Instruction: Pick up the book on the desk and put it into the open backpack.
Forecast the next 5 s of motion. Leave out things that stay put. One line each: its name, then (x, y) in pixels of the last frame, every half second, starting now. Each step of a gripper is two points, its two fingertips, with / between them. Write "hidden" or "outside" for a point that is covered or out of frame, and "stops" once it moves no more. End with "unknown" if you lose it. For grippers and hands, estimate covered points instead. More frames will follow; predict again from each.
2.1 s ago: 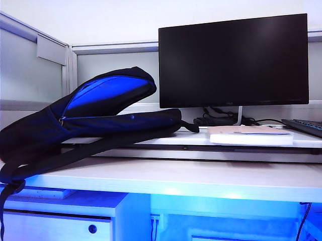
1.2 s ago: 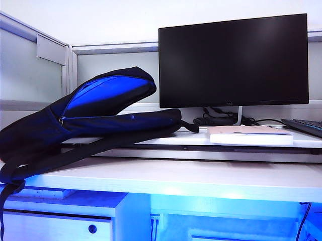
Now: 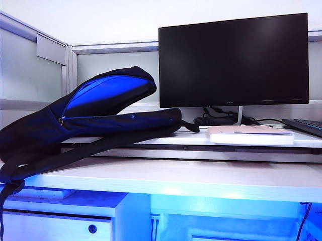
pale pink paperback book: (250, 136) (250, 136) (250, 136) (250, 136) (250, 136) (250, 135) (250, 133) (248, 125) (243, 107) (209, 72) (206, 83)
robot's left gripper: outside outside (0, 5)/outside (3, 18)/outside (8, 42)/outside (12, 49)/(25, 3) (13, 49)/(25, 2) (35, 63)/(46, 17) (44, 73)/(55, 28) (46, 75)/(57, 32) (81, 76)/(90, 36)
robot's right gripper: outside outside (306, 10)/outside (274, 93)/(281, 136) (277, 111)/(285, 152) (267, 112)/(276, 150) (274, 133)/(275, 138) (271, 116)/(272, 121) (266, 94)/(266, 99) (231, 58)/(231, 63) (224, 64)/(224, 68)

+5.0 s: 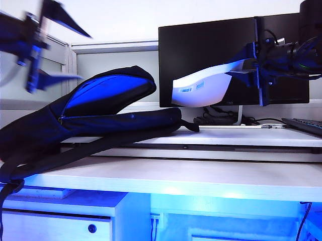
pale pink paperback book: (206, 83) (205, 85) (203, 89) (186, 89) (162, 88) (138, 101) (131, 105) hidden hidden (119, 125) (119, 125)
black backpack: (90, 123) (90, 123) (90, 123) (92, 120) (96, 112) (101, 110) (103, 110) (103, 111) (100, 119) (96, 129) (95, 134)
robot's left gripper: (83, 78)/(93, 38) (97, 91)/(107, 56) (121, 95)/(128, 62) (136, 76)/(136, 74) (140, 48)/(140, 45) (146, 44)/(146, 41) (147, 43)/(147, 41) (149, 44)/(148, 42) (158, 66)/(158, 36) (158, 93)/(161, 63) (137, 143)/(151, 120)
robot's right gripper: (224, 64)/(224, 68) (222, 64)/(222, 69) (221, 70)/(222, 75) (204, 65)/(205, 69) (173, 72)/(174, 76) (144, 94)/(145, 98) (145, 87)/(153, 115) (188, 78)/(208, 98) (211, 64)/(238, 74) (211, 62)/(237, 73) (209, 61)/(235, 73)

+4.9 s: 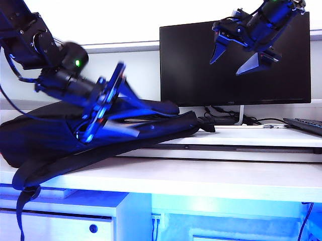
robot's left gripper: (141, 134)/(154, 110) (97, 134)/(117, 125) outside outside outside outside outside outside outside outside outside
robot's right gripper: (209, 61)/(234, 73) (219, 73)/(243, 81) (238, 2)/(264, 11) outside outside outside outside outside outside outside outside

